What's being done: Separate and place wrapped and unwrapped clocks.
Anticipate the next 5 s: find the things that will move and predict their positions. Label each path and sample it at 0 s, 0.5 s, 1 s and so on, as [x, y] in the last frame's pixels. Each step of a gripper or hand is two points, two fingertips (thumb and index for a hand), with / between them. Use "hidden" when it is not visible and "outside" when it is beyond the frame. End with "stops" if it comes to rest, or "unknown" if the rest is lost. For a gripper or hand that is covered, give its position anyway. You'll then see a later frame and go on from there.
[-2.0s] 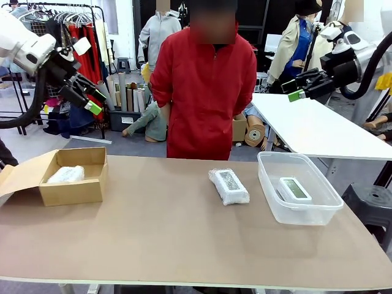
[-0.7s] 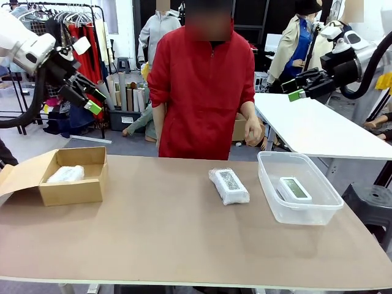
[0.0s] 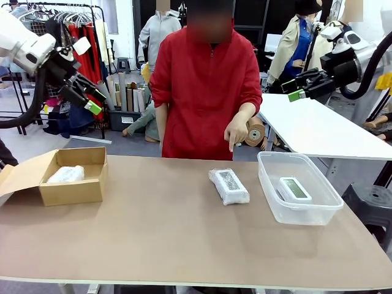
hand on the left: [165, 149]/[162, 155] [164, 149]/[162, 155] [163, 149]/[161, 155] [163, 149]/[161, 155] [164, 149]/[161, 155] [163, 149]/[160, 155] [161, 149]/[159, 155] [159, 149]/[157, 155] stops
hand on the right: [226, 140]/[231, 151] [226, 140]/[231, 151] [226, 140]/[230, 151] [225, 139]/[229, 150] [222, 138]/[227, 149] [221, 138]/[226, 149] [220, 137]/[225, 149] [218, 136]/[224, 147] stops
robot's left gripper: [99, 112]/[105, 100] [99, 112]/[105, 100] [99, 112]/[105, 100] [99, 112]/[105, 100] [100, 113]/[105, 102] [132, 124]/[135, 114] [169, 141]/[165, 129] [184, 153]/[179, 139] [182, 152]/[177, 138] [197, 154]/[186, 144] [229, 146]/[207, 141]

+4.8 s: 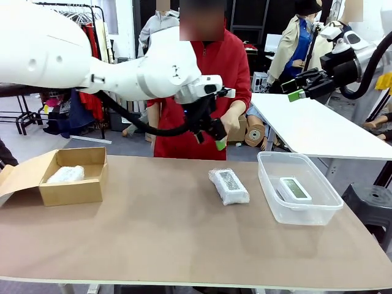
robot's left gripper: [221, 147]/[203, 141] [234, 154]/[211, 149] [239, 155]/[216, 153] [238, 156]/[215, 155] [246, 165]/[221, 167] [244, 176]/[222, 181] [243, 173]/[221, 177] [241, 175]/[219, 178] [239, 178]/[217, 180] [240, 178]/[218, 180] [239, 181]/[217, 184]

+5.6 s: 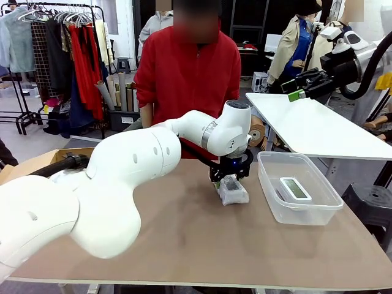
bubble-wrapped clock: [230, 187] [228, 185] [225, 178] [220, 159] [217, 145] [213, 131] [211, 119] [207, 115] [203, 110] [189, 97] [171, 87]
robot's left gripper: [237, 183]/[219, 186] [235, 184]/[218, 186] [234, 177]/[215, 177] [230, 159]/[209, 156] [223, 131]/[202, 127] [221, 118]/[199, 114] [222, 119]/[199, 115] [222, 119]/[199, 115] [219, 114]/[197, 108] [208, 96]/[187, 89] [189, 91]/[168, 84]

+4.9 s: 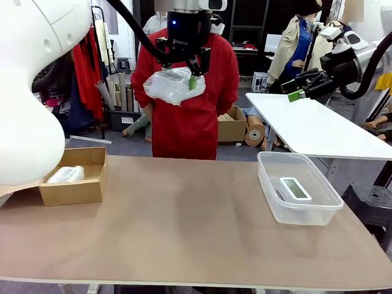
bubble-wrapped clock: [175, 86] [158, 91] [132, 101] [118, 130] [116, 137] [110, 138] [101, 138] [91, 138] [79, 145] [75, 151] [76, 154]
robot's left gripper: [194, 89]/[173, 82] [176, 96]/[156, 88] [149, 109]/[131, 99] [133, 133]/[111, 126] [133, 134]/[109, 130] [133, 135]/[110, 131] [120, 134]/[98, 133] [106, 134]/[85, 135] [92, 145]/[70, 143] [90, 148]/[68, 146] [90, 153]/[68, 150]

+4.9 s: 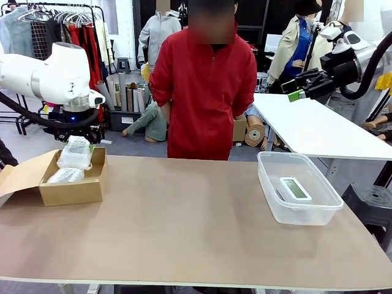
bubble-wrapped clock: [75, 153] [77, 157] [81, 161] [84, 163] [88, 164] [93, 165] stops
robot's left gripper: [90, 151]/[68, 149] [90, 155]/[69, 152] [94, 158]/[73, 156] [96, 162]/[76, 160] [97, 163]/[77, 161] [99, 160]/[75, 157] [99, 155]/[75, 153] [100, 154]/[75, 151] [100, 154]/[76, 151] [100, 154]/[76, 151] [103, 157]/[80, 155]

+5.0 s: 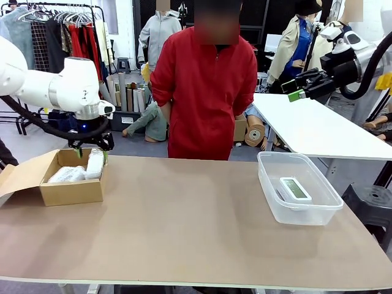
robot's left gripper: [103, 157]/[80, 155] [108, 160]/[91, 159] [107, 136]/[101, 134] [104, 123]/[102, 118] [105, 124]/[104, 118] [100, 124]/[105, 114] [95, 119]/[104, 106] [98, 109]/[104, 100] [101, 104]/[107, 96] stops

